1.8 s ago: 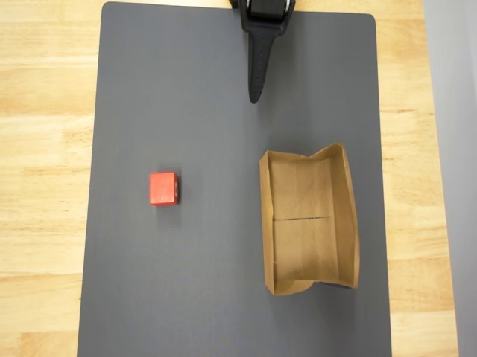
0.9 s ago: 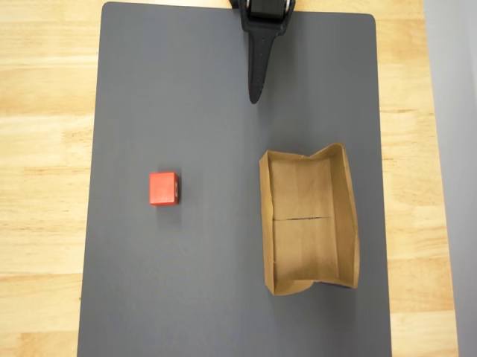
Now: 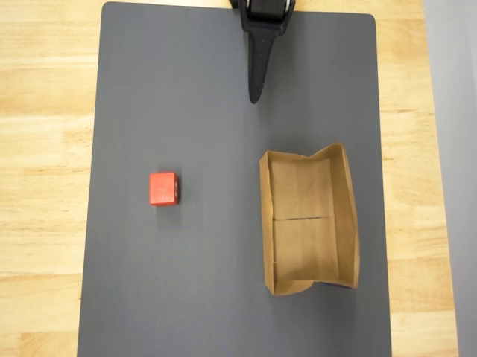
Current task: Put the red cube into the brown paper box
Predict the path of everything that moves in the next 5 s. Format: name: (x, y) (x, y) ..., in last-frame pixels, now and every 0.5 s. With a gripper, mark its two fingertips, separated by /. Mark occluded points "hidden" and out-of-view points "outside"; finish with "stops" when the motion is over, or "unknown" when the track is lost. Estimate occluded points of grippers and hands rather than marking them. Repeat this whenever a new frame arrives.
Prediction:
black robot gripper: (254, 102)/(253, 99) (257, 102)/(256, 100) (259, 102)/(257, 100) (260, 102)/(258, 100) (260, 102)/(258, 100) (260, 102)/(258, 100) (260, 102)/(258, 100) (241, 103)/(240, 101) (210, 105)/(210, 102) (178, 107)/(180, 104) (162, 141)/(165, 128)

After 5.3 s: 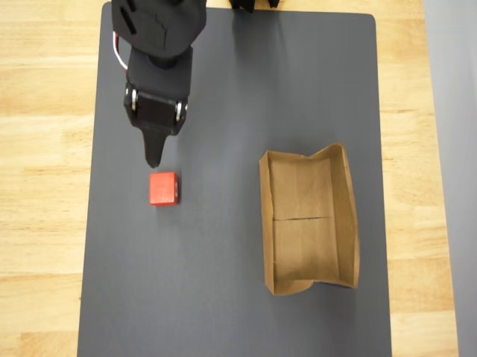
red cube: (163, 189) (163, 189) (163, 189) (163, 187) (161, 184) (156, 197) (170, 210) (221, 201) (268, 194) (291, 192) (294, 206)
black robot gripper: (154, 165)/(159, 147) (151, 203)/(160, 164) (157, 215)/(162, 174) (158, 206)/(162, 174) (154, 203)/(159, 172) (149, 216)/(155, 184) (163, 229)/(168, 195) (216, 220)/(218, 186) (265, 213)/(263, 179) (291, 212)/(285, 178) (298, 218)/(291, 180)

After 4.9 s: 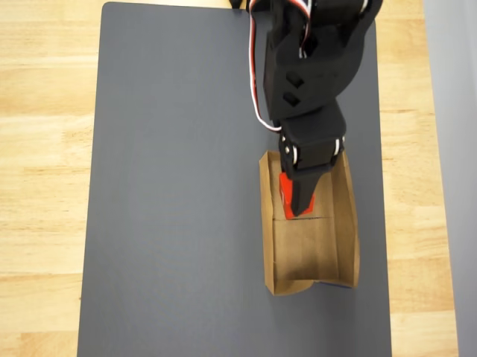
red cube: (297, 195) (285, 251) (282, 263) stops
black robot gripper: (297, 214)/(291, 181) (303, 231)/(293, 178) (286, 195)/(278, 157) (263, 146)/(259, 131) (244, 110)/(243, 109) (242, 105)/(241, 107) (243, 113)/(242, 113) (244, 101)/(243, 99) (246, 101)/(245, 99) stops

